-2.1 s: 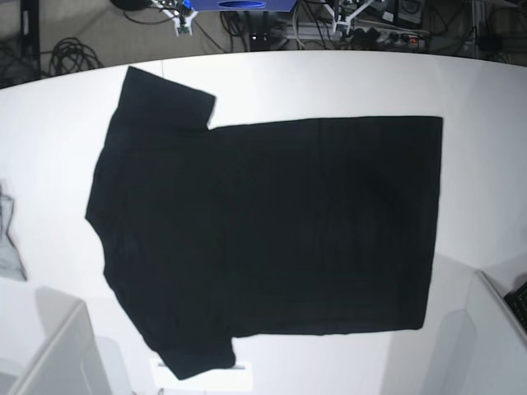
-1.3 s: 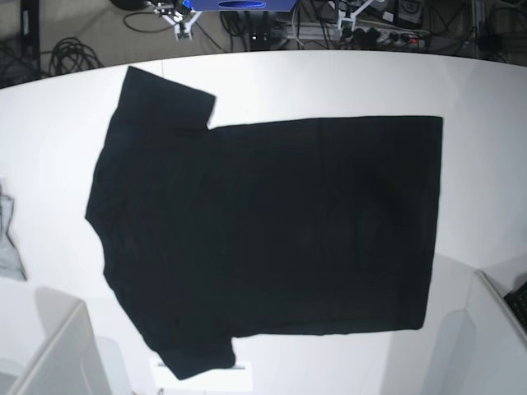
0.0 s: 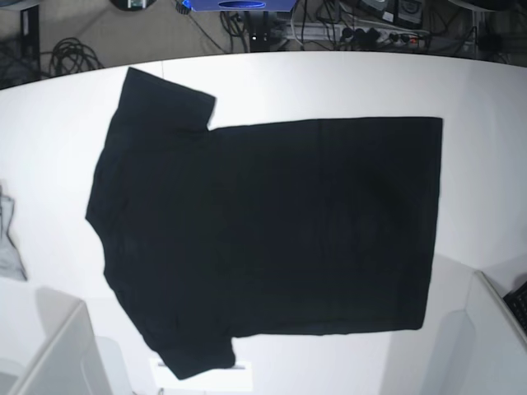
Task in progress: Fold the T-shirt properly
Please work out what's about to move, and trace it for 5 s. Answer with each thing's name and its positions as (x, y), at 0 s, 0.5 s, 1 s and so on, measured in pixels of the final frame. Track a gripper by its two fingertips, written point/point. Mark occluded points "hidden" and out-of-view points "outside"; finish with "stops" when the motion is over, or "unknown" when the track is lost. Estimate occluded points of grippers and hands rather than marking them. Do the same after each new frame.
black T-shirt: (259, 225) (259, 225) (259, 225) (259, 225) (259, 225) (259, 225) (259, 225) (259, 225) (260, 215) (261, 199) (259, 196)
robot's left gripper: outside (434, 34)/(434, 34) (448, 78)/(448, 78) (471, 91)/(471, 91) (494, 93)/(462, 101) (459, 106)/(433, 117) (452, 119)/(428, 134) (431, 135)/(418, 145) (428, 125)/(428, 126) (425, 97)/(424, 97) (424, 125)/(423, 125)
robot's right gripper: outside (86, 52)/(86, 52) (114, 122)/(113, 122) (105, 143)/(95, 135) (115, 124)/(105, 115) (131, 124)/(123, 116) (128, 115)/(128, 115) (128, 115)/(128, 115) (127, 107)/(126, 106) (125, 85)/(124, 85) (121, 112)/(120, 112)

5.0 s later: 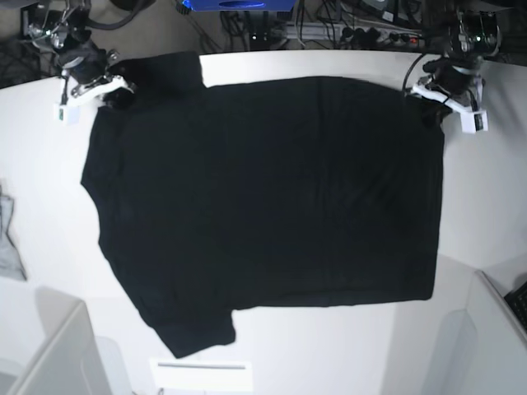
black T-shirt: (259, 196) (259, 211) (259, 225) (262, 230) (263, 234) (263, 236) stops
robot's left gripper: (424, 125)/(423, 125) (422, 155)/(421, 155) (428, 166)/(427, 167) (431, 185)/(430, 185) (432, 199)/(432, 200) (438, 207)/(437, 208) (449, 209)/(434, 218) (479, 177)/(448, 198) (477, 140)/(448, 159) (460, 148)/(436, 170) (455, 164)/(434, 188)
robot's right gripper: (121, 112)/(120, 112) (99, 157)/(99, 157) (110, 189)/(110, 188) (121, 221)/(121, 221) (126, 235)/(126, 235) (135, 244)/(135, 243) (134, 248)/(120, 238) (92, 195)/(84, 178) (105, 185)/(99, 164) (101, 186)/(94, 165) (100, 185)/(94, 165)

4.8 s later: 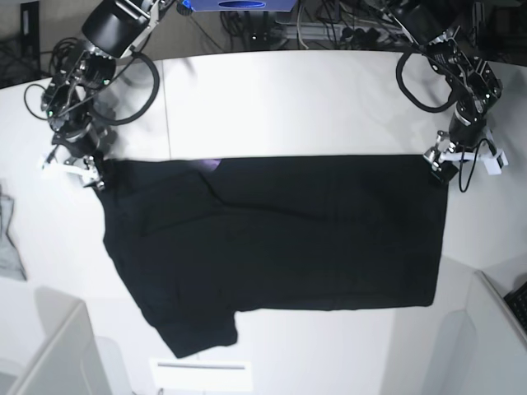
black T-shirt: (265, 238) (265, 238) (264, 225) (264, 192) (265, 167) (265, 157) stops
robot's left gripper: (457, 163)/(435, 187) (442, 169)/(440, 171) (442, 153)/(441, 154) (445, 118)/(444, 118) (445, 91)/(443, 91) (445, 84)/(443, 85) (471, 75)/(449, 84) (516, 120)/(484, 135) (518, 127)/(487, 143) stops
robot's right gripper: (100, 185)/(94, 165) (99, 177)/(96, 171) (92, 159)/(91, 158) (87, 124)/(86, 123) (85, 102)/(84, 101) (85, 98)/(84, 96) (78, 98)/(67, 82) (82, 159)/(67, 146) (119, 244)/(101, 234) (145, 278)/(125, 271) (153, 275)/(128, 267)

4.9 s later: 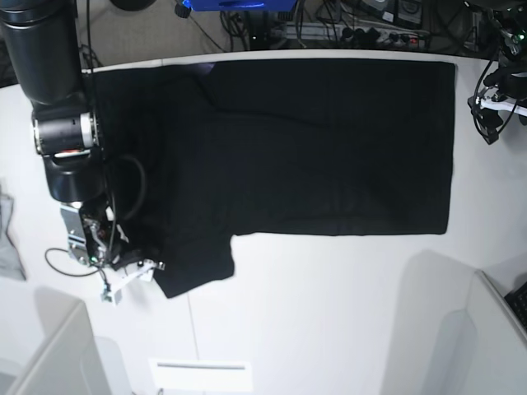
black T-shirt: (265, 156) (265, 156) (265, 156) (265, 156) (265, 155) (265, 155) (266, 155) (270, 157) (273, 154) (273, 144) (272, 132)
robot's left gripper: (519, 126)/(488, 142) (518, 125)/(488, 141) (506, 171)/(477, 186) (481, 207)/(453, 223) (454, 233)/(424, 245) (436, 235)/(435, 236) (439, 243)/(438, 243) (455, 252)/(453, 253) (450, 229)/(448, 230) (446, 206)/(445, 206) (449, 181)/(448, 181)
robot's right gripper: (151, 276)/(126, 268) (159, 273)/(143, 268) (152, 268)/(151, 267) (153, 268)/(153, 268) (152, 268)/(151, 268) (152, 268)/(151, 268) (153, 275)/(153, 275) (147, 272)/(146, 271) (132, 251)/(131, 250) (119, 231)/(119, 231) (115, 211)/(115, 211)

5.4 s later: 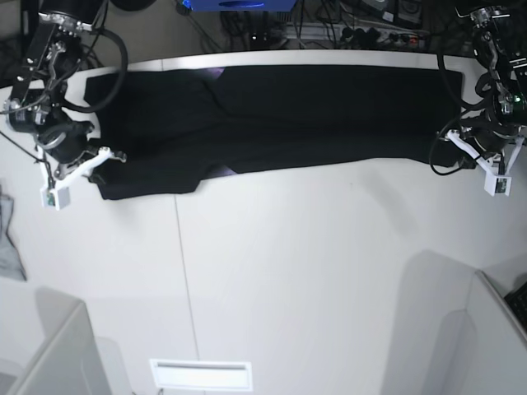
black T-shirt: (270, 122) (270, 118) (271, 117) (273, 115) (273, 115) (273, 115) (273, 116) (274, 142) (275, 174) stops
robot's left gripper: (460, 166)/(458, 166) (458, 157)/(457, 157) (454, 136)/(453, 136) (454, 130)/(453, 130) (458, 130)/(449, 129) (462, 130)/(451, 131) (439, 132)/(439, 132) (420, 152)/(420, 152) (428, 185)/(428, 185) (484, 186)/(484, 186) (495, 158)/(464, 177)
robot's right gripper: (102, 187)/(101, 186) (109, 158)/(108, 158) (109, 129)/(108, 129) (116, 110)/(115, 110) (113, 112)/(106, 109) (106, 134)/(95, 129) (129, 129)/(129, 129) (127, 152)/(127, 152) (128, 191)/(128, 191) (122, 198)/(122, 198) (144, 191)/(143, 191)

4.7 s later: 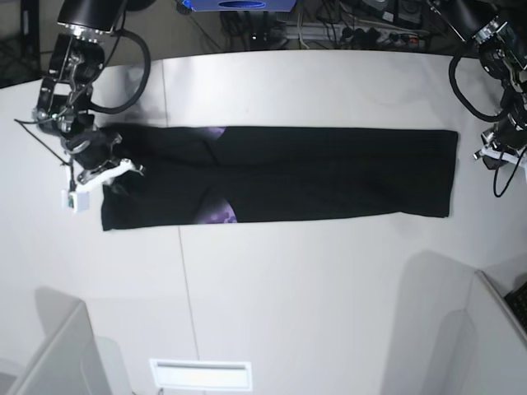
black T-shirt: (275, 174) (275, 174) (275, 174) (296, 171) (298, 172) (290, 174) (278, 174) (267, 175) (262, 175) stops
robot's left gripper: (490, 166)/(485, 169) (476, 158)/(446, 172) (446, 171)/(431, 177) (463, 163)/(461, 164) (480, 174)/(477, 175) (422, 181)/(419, 181) (367, 180)/(364, 179) (325, 182)/(323, 182) (297, 182)/(294, 181) (290, 180)/(287, 180) (290, 180)/(288, 180)
robot's right gripper: (126, 197)/(126, 197) (153, 188)/(153, 188) (153, 176)/(153, 176) stops

